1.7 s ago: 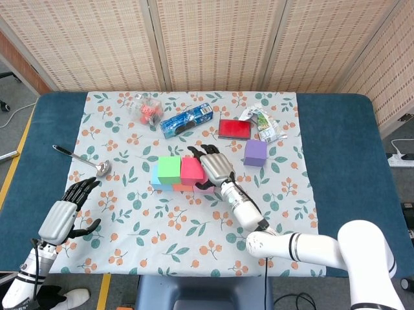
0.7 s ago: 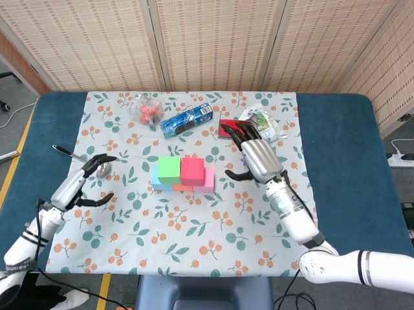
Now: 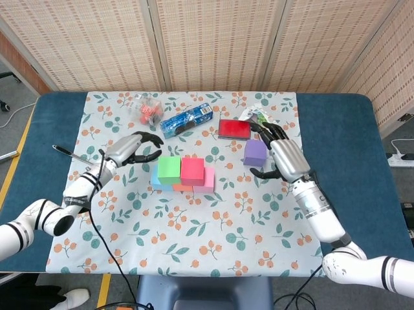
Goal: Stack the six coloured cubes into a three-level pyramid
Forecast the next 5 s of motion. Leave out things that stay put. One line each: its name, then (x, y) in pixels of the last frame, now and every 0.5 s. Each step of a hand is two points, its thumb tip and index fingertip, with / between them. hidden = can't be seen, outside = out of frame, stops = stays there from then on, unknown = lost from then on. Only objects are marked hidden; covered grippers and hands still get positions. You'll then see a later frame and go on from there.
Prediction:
purple cube: (256, 153) (256, 153) (256, 153) (256, 153) (256, 153) (256, 153) (256, 153) (256, 153) (256, 153) (254, 153) (240, 157)
left robot hand: (161, 151)/(162, 143) (173, 156)/(173, 148) (180, 161)/(180, 152) (183, 164)/(183, 155) (183, 163)/(183, 154) (165, 156)/(166, 140) (133, 175)/(132, 150) (113, 199)/(111, 169) (110, 208)/(108, 176) (108, 210)/(105, 178) (107, 211)/(104, 180)
right robot hand: (250, 169)/(250, 123) (254, 168)/(253, 123) (256, 167)/(256, 122) (258, 167)/(258, 122) (259, 167)/(260, 121) (269, 169)/(268, 126) (273, 169)/(270, 131) (265, 166)/(259, 134) (256, 165)/(248, 136) (254, 163)/(248, 137) (242, 166)/(234, 140)

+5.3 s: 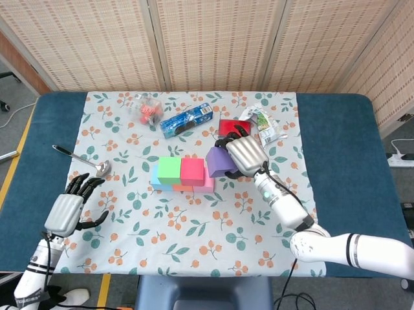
purple cube: (221, 161) (199, 160) (183, 163) (179, 162) stops
left robot hand: (107, 211)/(104, 181) (107, 214)/(103, 183) (104, 213)/(100, 183) (103, 214)/(99, 182) (102, 214)/(97, 182) stops
right robot hand: (226, 173)/(215, 145) (202, 172)/(192, 142) (185, 174)/(174, 143) (186, 174)/(170, 136) (188, 173)/(169, 138) (189, 174)/(171, 146) (186, 173)/(171, 144) stops

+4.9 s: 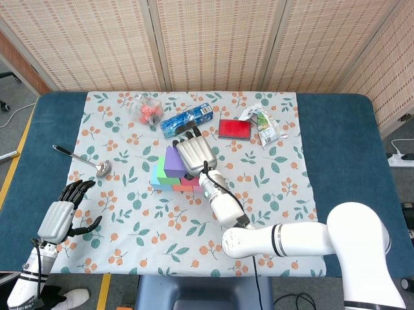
left robot hand: (101, 216)/(94, 183) (101, 217)/(94, 183) (100, 216)/(94, 183) (101, 216)/(95, 182) (105, 213)/(101, 181) (121, 209)/(121, 183) (137, 203)/(136, 180) (144, 204)/(144, 181) (148, 204)/(147, 181) (152, 203)/(150, 181) (152, 204)/(149, 182)
right robot hand: (185, 176)/(173, 145) (185, 175)/(173, 144) (186, 176)/(173, 138) (186, 177)/(170, 136) (203, 173)/(189, 128) (240, 182)/(232, 140) (234, 199)/(238, 169) (223, 203)/(227, 175) (215, 203)/(218, 175) (211, 202)/(214, 174) (209, 203)/(213, 174)

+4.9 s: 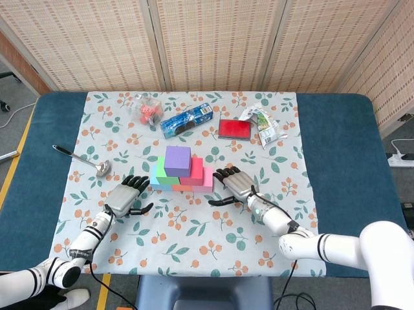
left robot hand: (153, 203)/(149, 181) (151, 204)/(149, 182) (152, 204)/(150, 183) (147, 203)/(145, 180) (140, 196)/(140, 171) (150, 197)/(150, 172) (154, 197)/(154, 173) (156, 198)/(156, 174) (159, 199)/(157, 175) (157, 199)/(155, 175) (149, 200)/(149, 176)
right robot hand: (209, 202)/(213, 174) (212, 204)/(215, 176) (211, 204)/(214, 177) (212, 203)/(215, 174) (210, 199)/(212, 167) (202, 199)/(206, 168) (200, 200)/(203, 169) (200, 200)/(204, 169) (200, 200)/(204, 169) (201, 201)/(204, 169) (208, 201)/(212, 171)

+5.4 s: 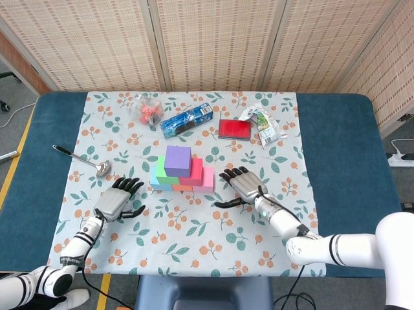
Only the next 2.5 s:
left robot hand: (144, 206)/(144, 183) (151, 207)/(150, 185) (154, 206)/(151, 185) (133, 202)/(128, 178) (101, 204)/(94, 175) (41, 224)/(28, 189)
right robot hand: (215, 204)/(219, 174) (210, 206)/(214, 178) (208, 205)/(213, 178) (225, 202)/(229, 169) (255, 202)/(259, 162) (322, 210)/(325, 163)

